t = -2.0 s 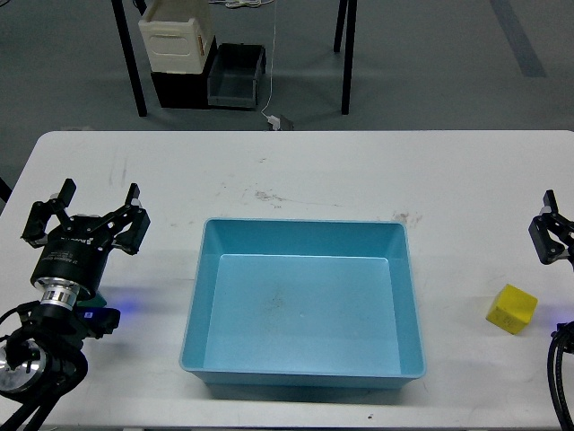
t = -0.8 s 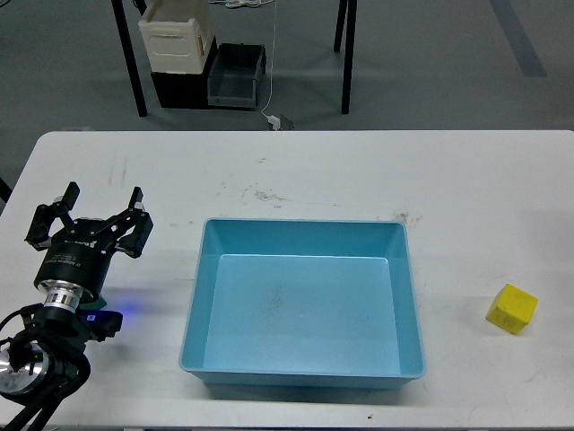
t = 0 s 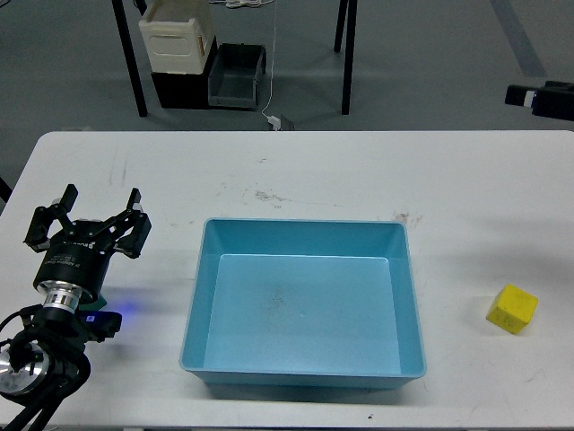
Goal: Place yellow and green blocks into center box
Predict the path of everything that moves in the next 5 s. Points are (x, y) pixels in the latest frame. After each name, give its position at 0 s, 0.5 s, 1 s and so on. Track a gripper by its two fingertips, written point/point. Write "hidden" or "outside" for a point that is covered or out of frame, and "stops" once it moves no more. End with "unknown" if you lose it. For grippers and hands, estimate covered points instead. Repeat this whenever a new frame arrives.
yellow block: (512, 309) (512, 309) (512, 309) (512, 309) (512, 307) (513, 305) (515, 291) (427, 148) (338, 215) (324, 286) (325, 303)
left gripper: (72, 187)/(135, 190) (72, 187)/(135, 190) (74, 190)/(137, 193) (75, 192)/(138, 195) (75, 194)/(137, 196) (74, 196)/(136, 198) (74, 198)/(135, 199) (74, 197)/(135, 199) (71, 195)/(134, 196) (63, 192)/(126, 193) (60, 184)/(123, 189)
right gripper: (509, 94)/(547, 85) (508, 227)/(544, 189) (504, 303)/(529, 256) (504, 323)/(525, 276) (503, 322)/(524, 279) (502, 319)/(523, 281) (503, 304)/(525, 271) (412, 168)/(440, 125) (332, 236)/(347, 190) (320, 303)/(328, 265) (311, 303)/(319, 256)

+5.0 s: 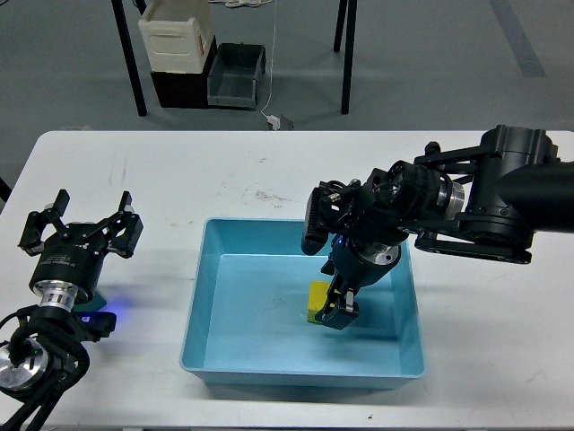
green block: (82, 296) (82, 296) (82, 296) (82, 296) (82, 296) (82, 296) (82, 296) (82, 296) (82, 296) (83, 300) (97, 232)
left gripper: (64, 192)/(126, 193) (20, 107)/(89, 149) (3, 109)/(61, 124) outside (45, 65)/(70, 61) (52, 144)/(80, 164) (56, 237)/(87, 279) (57, 268)/(89, 307) (72, 272)/(92, 312) (78, 279)/(96, 308) (89, 212)/(113, 234)
right gripper: (319, 317)/(325, 268) (229, 169)/(261, 133) (241, 60)/(262, 70) (412, 30)/(401, 69) (528, 107)/(504, 147) (561, 139)/(534, 177) (572, 151)/(545, 189) (572, 157)/(549, 196) (572, 161)/(549, 199) (572, 163)/(551, 201) (572, 165)/(552, 203)

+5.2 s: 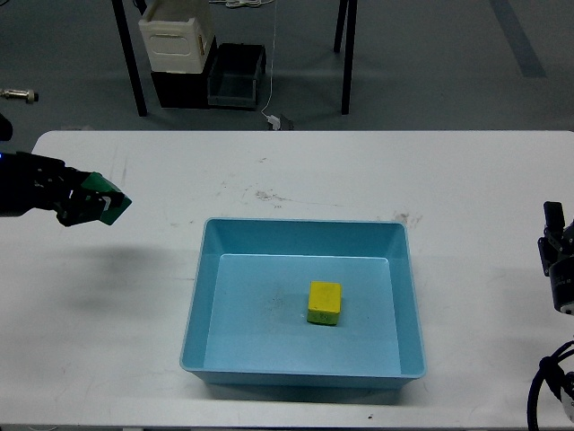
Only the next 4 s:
green block: (104, 198) (189, 216) (245, 268) (244, 287) (242, 293) (244, 299) stops
left gripper: (94, 178)/(121, 198) (190, 193)/(204, 224) (255, 246)/(256, 283) (257, 266)/(254, 302) (270, 255)/(276, 299) (254, 221)/(277, 269) (174, 173)/(219, 211) (93, 125)/(162, 153) (87, 165)/(157, 180)
right gripper: (572, 165)/(552, 204) (572, 167)/(554, 207) (572, 169)/(552, 208) (572, 169)/(549, 208) (572, 169)/(542, 208) (559, 170)/(543, 199) (539, 169)/(558, 179) (519, 169)/(572, 158) (533, 197)/(572, 189)

